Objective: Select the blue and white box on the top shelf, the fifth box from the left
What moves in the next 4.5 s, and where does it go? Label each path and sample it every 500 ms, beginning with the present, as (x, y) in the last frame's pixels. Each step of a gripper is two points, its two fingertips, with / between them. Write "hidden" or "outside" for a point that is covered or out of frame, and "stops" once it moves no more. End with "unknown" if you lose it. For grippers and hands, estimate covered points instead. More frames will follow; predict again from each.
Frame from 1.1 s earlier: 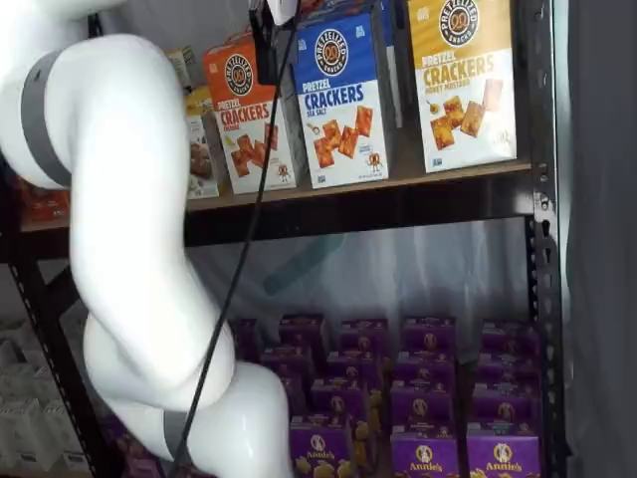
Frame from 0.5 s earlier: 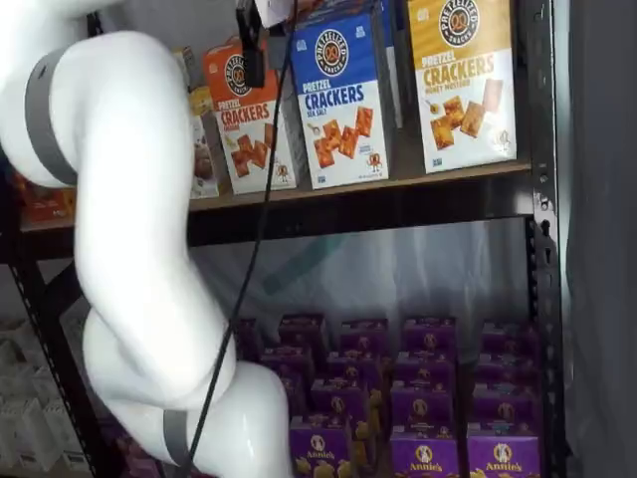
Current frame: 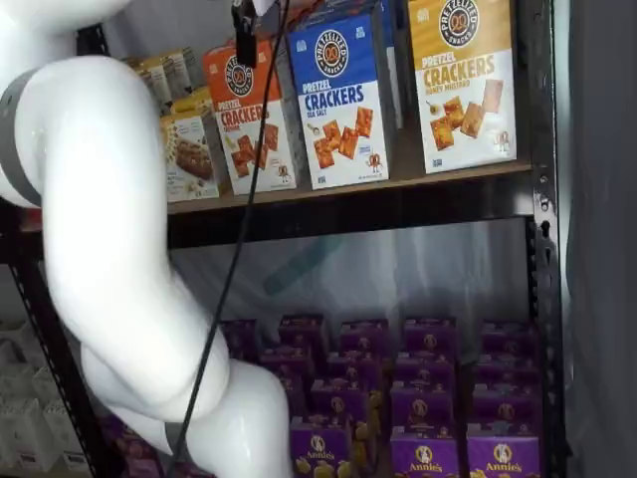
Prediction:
blue and white pretzel crackers box: (342, 101) (342, 101) (342, 101) (342, 101) (341, 102) (340, 103) (340, 103) (337, 103) (328, 113) (317, 136)
black two-finger gripper: (246, 67)/(274, 51) (272, 54)/(296, 40) (295, 53)/(317, 39) (303, 59)/(324, 46) (303, 65)/(323, 53) (304, 72)/(322, 60) (304, 71)/(322, 60) (302, 70)/(319, 60) (292, 78)/(309, 67) (278, 98)/(296, 86)

